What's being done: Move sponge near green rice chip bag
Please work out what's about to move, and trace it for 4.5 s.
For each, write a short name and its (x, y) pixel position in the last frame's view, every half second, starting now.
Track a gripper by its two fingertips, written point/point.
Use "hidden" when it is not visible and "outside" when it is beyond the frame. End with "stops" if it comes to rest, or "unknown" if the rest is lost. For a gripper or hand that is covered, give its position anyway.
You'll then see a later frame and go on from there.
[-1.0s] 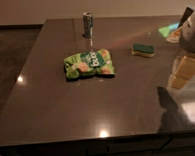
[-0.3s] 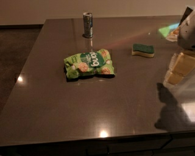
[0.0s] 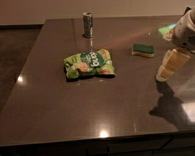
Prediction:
green and yellow sponge: (143, 51) (143, 51) (143, 51) (143, 51) (143, 51) (141, 51) (136, 53) (126, 55) (114, 57) (110, 59)
robot gripper: (160, 80)/(160, 73) (151, 72)/(151, 65) (140, 66)/(142, 59) (136, 63)/(139, 57) (133, 61)/(135, 54) (132, 59)/(134, 53) (131, 57)/(132, 51) (121, 59)/(123, 53) (111, 62)/(112, 55) (107, 64)/(109, 57)

